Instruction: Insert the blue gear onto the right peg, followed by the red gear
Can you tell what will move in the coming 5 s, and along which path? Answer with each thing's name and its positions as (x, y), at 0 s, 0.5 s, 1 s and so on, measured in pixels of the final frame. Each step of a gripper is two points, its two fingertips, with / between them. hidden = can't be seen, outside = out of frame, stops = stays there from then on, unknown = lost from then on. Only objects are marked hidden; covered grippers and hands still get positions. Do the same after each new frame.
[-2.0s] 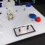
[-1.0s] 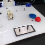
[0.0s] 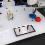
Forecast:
blue gear: (33, 16) (33, 16) (33, 16) (33, 16) (33, 16) (33, 16) (34, 16) (36, 14) (35, 15) (33, 17) (32, 19)
robot gripper with green finger pads: (34, 13)/(44, 12) (31, 16)/(41, 15) (30, 18)/(39, 16) (29, 17)/(39, 15) (29, 17)/(38, 15) (30, 17)/(38, 16) (31, 17)/(38, 16) (32, 15)/(39, 13) (31, 16)/(38, 14) (29, 18)/(38, 16) (27, 20)/(37, 19)

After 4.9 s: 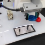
blue gear: (32, 18) (31, 22) (28, 25) (28, 27) (28, 27) (28, 28) (28, 28) (28, 28) stops
robot gripper with green finger pads: (28, 19)/(37, 18) (26, 24)/(35, 22) (24, 27)/(33, 25) (24, 28)/(33, 26) (24, 29)/(33, 27) (24, 29)/(33, 28) (24, 30)/(33, 28) (22, 29)/(34, 27) (23, 25)/(36, 22) (23, 19)/(36, 17) (24, 16)/(35, 14)

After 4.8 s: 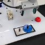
red gear: (38, 19) (38, 19) (38, 19) (38, 19) (38, 19) (38, 19) (38, 19) (38, 19) (38, 19) (39, 18) (40, 16)
robot gripper with green finger pads: (23, 16)/(34, 14) (25, 16)/(37, 14) (28, 16)/(39, 14) (31, 18)/(42, 15) (33, 19)/(44, 17) (33, 19)/(44, 17) (32, 21)/(42, 19) (33, 21)/(42, 19) (34, 21)/(41, 19) (36, 19)/(42, 18) (36, 18)/(42, 17)

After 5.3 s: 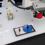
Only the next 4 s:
red gear: (39, 16) (36, 18) (32, 20) (30, 24) (29, 25) (29, 25) (29, 25) (28, 26) (28, 27)
robot gripper with green finger pads: (36, 17)/(42, 16) (32, 19)/(39, 18) (28, 22)/(36, 20) (26, 26)/(33, 24) (25, 27)/(33, 25) (26, 26)/(33, 25) (25, 26)/(32, 25) (25, 28)/(32, 27) (25, 28)/(32, 27)

